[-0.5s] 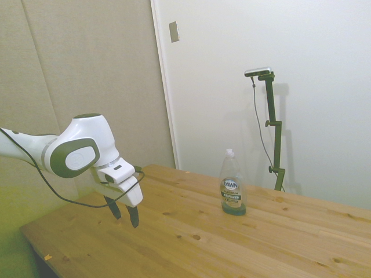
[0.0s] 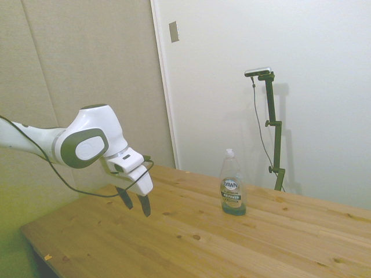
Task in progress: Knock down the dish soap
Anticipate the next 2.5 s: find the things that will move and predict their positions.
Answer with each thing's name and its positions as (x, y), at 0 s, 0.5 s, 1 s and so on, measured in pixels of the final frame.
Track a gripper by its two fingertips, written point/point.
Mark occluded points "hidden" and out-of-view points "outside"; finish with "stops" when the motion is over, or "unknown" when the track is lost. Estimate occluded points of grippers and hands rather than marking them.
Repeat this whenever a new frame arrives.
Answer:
clear Dawn dish soap bottle: (232, 186) (232, 186) (232, 186) (232, 186) (235, 184) (245, 186)
gripper: (146, 214)/(131, 207) (179, 194)/(164, 189) (203, 187)/(195, 185) (224, 182)/(223, 181) (232, 176)/(232, 176) (228, 177)/(228, 177)

